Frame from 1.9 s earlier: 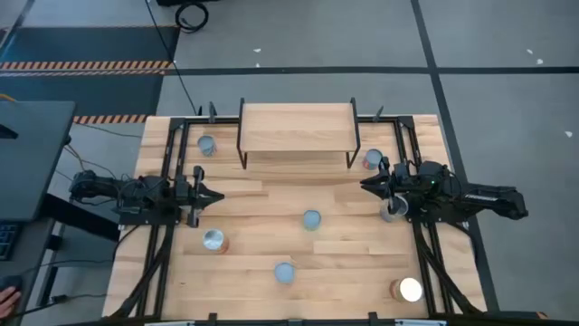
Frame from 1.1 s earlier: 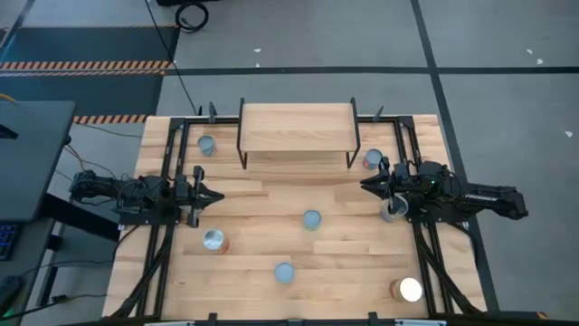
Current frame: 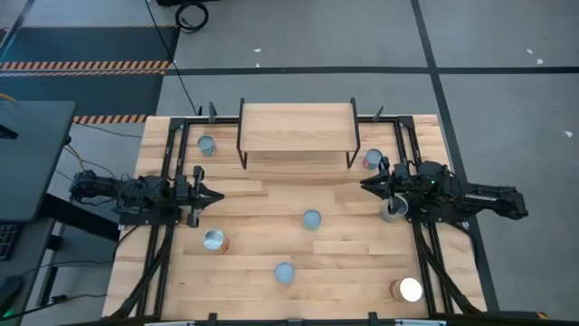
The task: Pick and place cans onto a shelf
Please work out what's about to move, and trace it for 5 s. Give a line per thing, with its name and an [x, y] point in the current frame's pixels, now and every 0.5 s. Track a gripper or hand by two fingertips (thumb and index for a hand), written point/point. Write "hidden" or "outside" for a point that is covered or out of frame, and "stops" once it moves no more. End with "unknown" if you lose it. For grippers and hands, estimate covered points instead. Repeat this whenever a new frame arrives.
tall can with beige label: [190, 202] [190, 202] [190, 202] [190, 202] [190, 202] [190, 202] [190, 202] [190, 202] [192, 198] [198, 193] [203, 193]
robot's left gripper: [225, 196]/[225, 197] [225, 196]/[225, 197] [225, 196]/[225, 197] [222, 185]/[221, 186] [211, 184]/[211, 185] [198, 191]/[203, 195] [181, 188]/[197, 200] [181, 190]/[197, 202] [179, 192]/[193, 205] [188, 186]/[203, 197] [198, 184]/[212, 194]

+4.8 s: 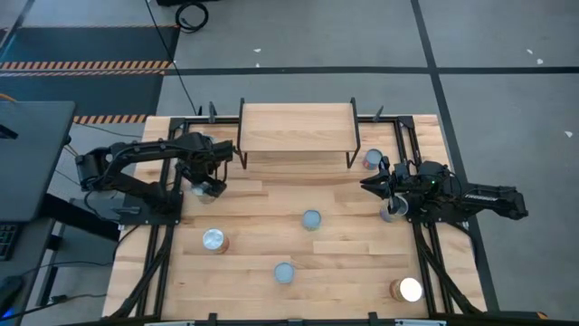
tall can with beige label: [204, 190] [203, 197] [242, 163] [263, 128] [260, 124] [257, 120] [253, 116] [254, 116] [255, 115] [257, 110] [258, 107]
robot's left gripper: [197, 183]/[211, 194] [197, 189]/[210, 200] [229, 165]/[242, 175] [253, 116]/[265, 127] [243, 102]/[254, 113] [245, 101]/[257, 113] [250, 99]/[262, 112] [240, 100]/[254, 111] [239, 125]/[253, 135] [246, 102]/[261, 110] [241, 98]/[257, 106]
robot's right gripper: [361, 185]/[360, 181] [361, 185]/[360, 181] [361, 185]/[360, 181] [361, 185]/[360, 181] [364, 164]/[364, 161] [370, 157]/[371, 153] stops

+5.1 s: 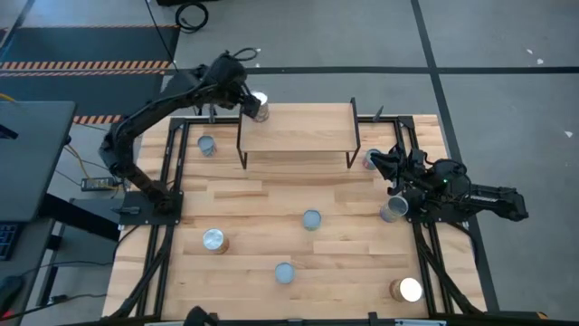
tall can with purple label: [394, 208] [394, 208] [394, 208] [394, 208] [394, 208] [394, 208] [387, 208] [360, 207] [314, 205] hidden hidden
robot's left gripper: [241, 97]/[256, 105] [274, 135]/[282, 152] [287, 171]/[291, 191] [257, 190]/[261, 211] [228, 216]/[225, 240] [226, 219]/[222, 243] [218, 211]/[214, 235] [204, 190]/[199, 214] stops
robot's right gripper: [370, 157]/[371, 153] [370, 157]/[371, 153] [375, 151]/[375, 148] [356, 165]/[357, 164] [371, 196]/[377, 193] [383, 204]/[392, 202] [386, 205]/[387, 205] [359, 207]/[359, 207] [314, 203]/[314, 203] [282, 216]/[282, 216] [277, 225]/[275, 218]

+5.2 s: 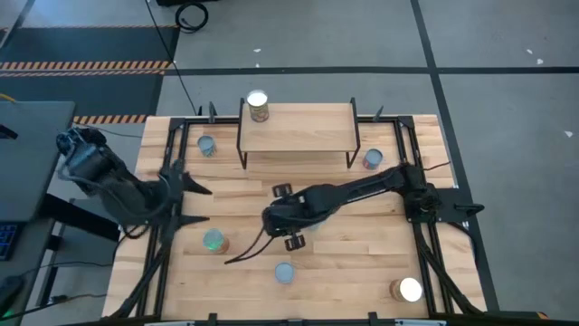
tall can with purple label: hidden [276, 216] [276, 216] [275, 211] [274, 207] [273, 203] [258, 141] [256, 136] [256, 135] [258, 133] [253, 133]
robot's left gripper: [213, 194]/[211, 218] [241, 198]/[245, 220] [257, 199]/[266, 217] [271, 204]/[274, 225] [281, 203]/[284, 224] [277, 191]/[278, 210] [262, 131]/[264, 149] [260, 121]/[259, 140] [260, 122]/[260, 142] [260, 118]/[261, 138] [258, 117]/[260, 137]
robot's right gripper: [280, 224]/[277, 213] [305, 219]/[306, 202] [320, 205]/[323, 184] [326, 199]/[330, 177] [326, 200]/[330, 178] [324, 195]/[330, 176] [317, 188]/[325, 170] [310, 173]/[317, 155] [306, 167]/[313, 147] stops

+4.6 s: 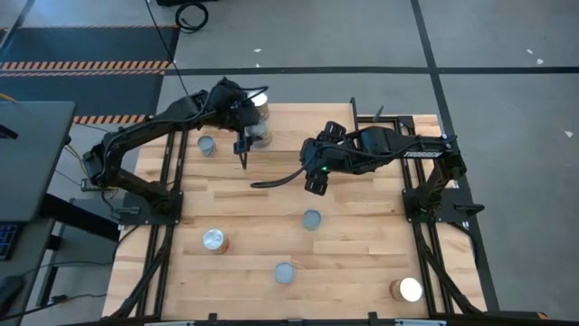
robot's left gripper: [261, 117]/[262, 137] [258, 116]/[260, 136] [260, 113]/[262, 133] [259, 113]/[262, 133] [258, 112]/[261, 132] [259, 115]/[262, 133] [258, 112]/[262, 134] [250, 130]/[252, 152] [213, 202]/[202, 223] stops
robot's right gripper: [304, 168]/[312, 147] [303, 168]/[312, 148] [303, 168]/[312, 148] [303, 167]/[312, 147] [303, 167]/[312, 146] [302, 169]/[312, 147] [302, 173]/[312, 152] [297, 175]/[306, 153] [300, 236]/[300, 210] [287, 282]/[276, 258] [289, 285]/[276, 263]

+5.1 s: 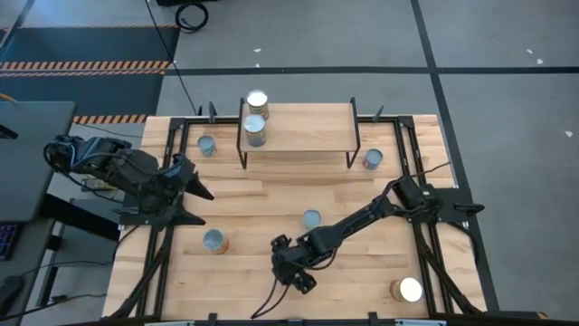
short can with orange label: [284, 273] [289, 215] [294, 157] [296, 110] [287, 109] [285, 108] [286, 108] [286, 108] [281, 110] stops
hand on the right: outside outside outside outside [315, 324]/[330, 305] [321, 324]/[337, 302] [329, 324]/[345, 299] [337, 323]/[353, 295] [335, 323]/[350, 294] outside outside
robot's left gripper: [214, 199]/[206, 223] [219, 180]/[216, 206] [206, 126]/[221, 148] [194, 98]/[214, 115] [195, 94]/[216, 111] [193, 86]/[215, 103] [192, 87]/[214, 104] [192, 87]/[214, 104] [192, 86]/[214, 103] [205, 99]/[220, 121] [222, 146]/[226, 171]
robot's right gripper: [289, 284]/[276, 262] [286, 270]/[276, 253] [287, 157]/[296, 142] [288, 118]/[300, 108] [280, 110]/[293, 99] [277, 108]/[291, 96] [292, 106]/[304, 91] [298, 103]/[311, 87] [293, 106]/[305, 90] [293, 141]/[301, 123] [318, 225]/[315, 202]

